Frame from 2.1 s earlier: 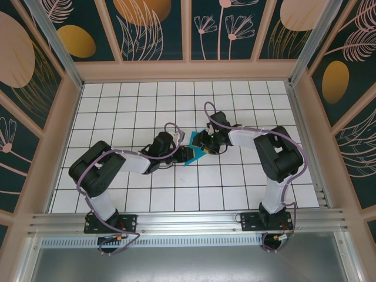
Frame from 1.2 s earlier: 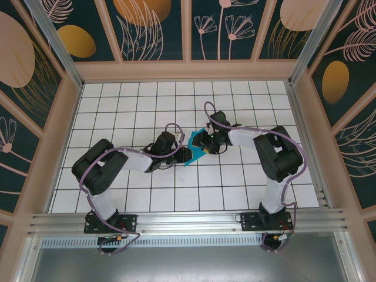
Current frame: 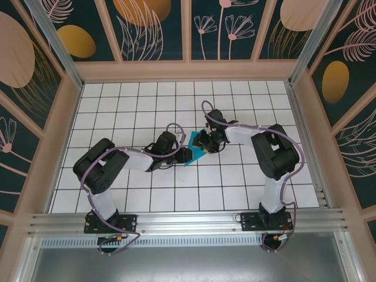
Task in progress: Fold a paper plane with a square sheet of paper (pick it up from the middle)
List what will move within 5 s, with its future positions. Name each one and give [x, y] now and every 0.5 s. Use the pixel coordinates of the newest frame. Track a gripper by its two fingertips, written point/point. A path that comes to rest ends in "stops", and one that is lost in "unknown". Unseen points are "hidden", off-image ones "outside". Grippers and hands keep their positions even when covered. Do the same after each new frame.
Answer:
robot's right gripper: [196, 147]/[203, 150] [196, 147]/[203, 151] [197, 147]/[203, 151] [195, 146]/[203, 150] [195, 146]/[203, 150] [196, 147]/[203, 151] [196, 147]/[203, 151] [196, 147]/[203, 150] [202, 136]/[207, 139] [194, 143]/[194, 143] [198, 143]/[198, 143]

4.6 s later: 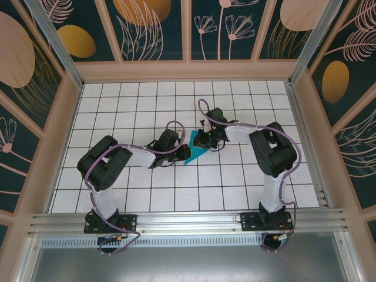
robot's left gripper: [190, 153]/[190, 153] [190, 153]/[190, 153] [189, 152]/[191, 151] [193, 144]/[195, 144] [190, 154]/[191, 154] stops
robot's right gripper: [194, 145]/[195, 145] [198, 143]/[199, 143] [199, 143]/[199, 143] [199, 143]/[199, 143] [199, 143]/[199, 143] [196, 144]/[197, 144] [195, 148]/[195, 148] [200, 140]/[200, 140] [197, 143]/[197, 143] [207, 130]/[207, 130] [200, 137]/[201, 137]

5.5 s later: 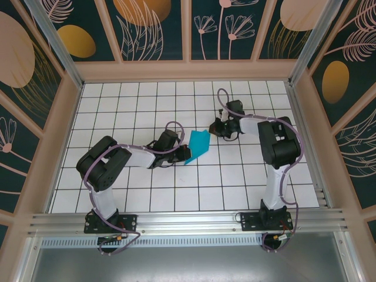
robot's left gripper: [190, 155]/[190, 155] [190, 155]/[190, 155] [190, 154]/[190, 154] [192, 155]/[194, 155] [192, 156]/[193, 156] [191, 160]/[191, 160] [188, 166]/[188, 166] [191, 153]/[191, 153] [192, 157]/[192, 157] [185, 168]/[185, 168] [192, 149]/[192, 149]
robot's right gripper: [209, 132]/[209, 132] [198, 142]/[198, 142] [195, 146]/[196, 146] stops

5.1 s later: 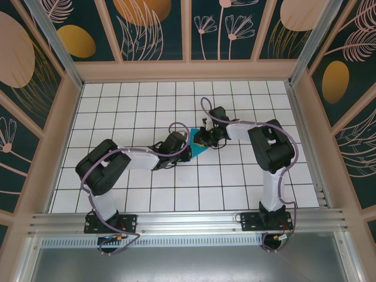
blue folded paper: [198, 142] [198, 142] [197, 142] [197, 141] [197, 141] [196, 140] [195, 133] [194, 132] [194, 132] hidden hidden
robot's left gripper: [190, 152]/[190, 152] [188, 153]/[189, 153] [189, 153]/[189, 153] [189, 154]/[190, 154] [189, 154]/[190, 153] [184, 148]/[188, 147] [179, 148]/[189, 141] [188, 144]/[194, 137] [190, 141]/[193, 137] [186, 137]/[187, 136] [169, 130]/[170, 130]
robot's right gripper: [194, 142]/[196, 143] [200, 133]/[205, 136] [199, 136]/[204, 139] [196, 136]/[200, 138] [195, 142]/[197, 144] [195, 141]/[195, 141] [196, 131]/[196, 131] [193, 132]/[194, 132] [194, 132]/[194, 133] [201, 129]/[205, 132] [214, 131]/[227, 137]

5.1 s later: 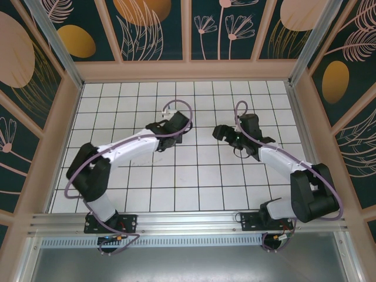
blue folded paper: hidden [177, 139] [182, 136] [180, 137] [186, 139] [195, 138] [195, 139] [194, 141] stops
robot's left gripper: [168, 132]/[170, 132] [177, 139]/[191, 140] [153, 139]/[171, 133] [149, 137]/[166, 130] [148, 137]/[166, 129] [150, 140]/[167, 132] [150, 142]/[167, 134] [156, 143]/[170, 136] [173, 147]/[182, 140] [181, 151]/[189, 144] [186, 150]/[192, 144]
robot's right gripper: [215, 132]/[229, 138] [217, 136]/[230, 143] [186, 140]/[194, 142] [173, 144]/[180, 145] [185, 151]/[191, 150] [191, 139]/[198, 140] [185, 138]/[191, 138] [191, 137]/[198, 137] [198, 143]/[203, 144] [202, 145]/[206, 147] [202, 144]/[207, 146]

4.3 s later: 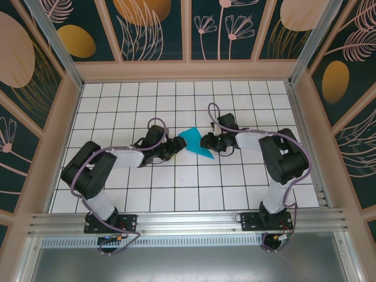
robot's left gripper: [177, 151]/[186, 145] [185, 150]/[192, 144] [190, 147]/[194, 143] [192, 144]/[193, 144] [190, 145]/[190, 145] [189, 147]/[190, 146] [190, 145]/[191, 143] [180, 143]/[185, 137] [174, 141]/[181, 134] [176, 144]/[181, 139] [182, 146]/[186, 143]
robot's right gripper: [201, 145]/[206, 147] [202, 144]/[206, 146] [202, 144]/[207, 146] [202, 140]/[212, 141] [197, 155]/[208, 148] [195, 155]/[201, 148] [196, 150]/[198, 147] [195, 151]/[197, 149] [194, 151]/[195, 151] [193, 149]/[194, 149] [193, 154]/[194, 153]

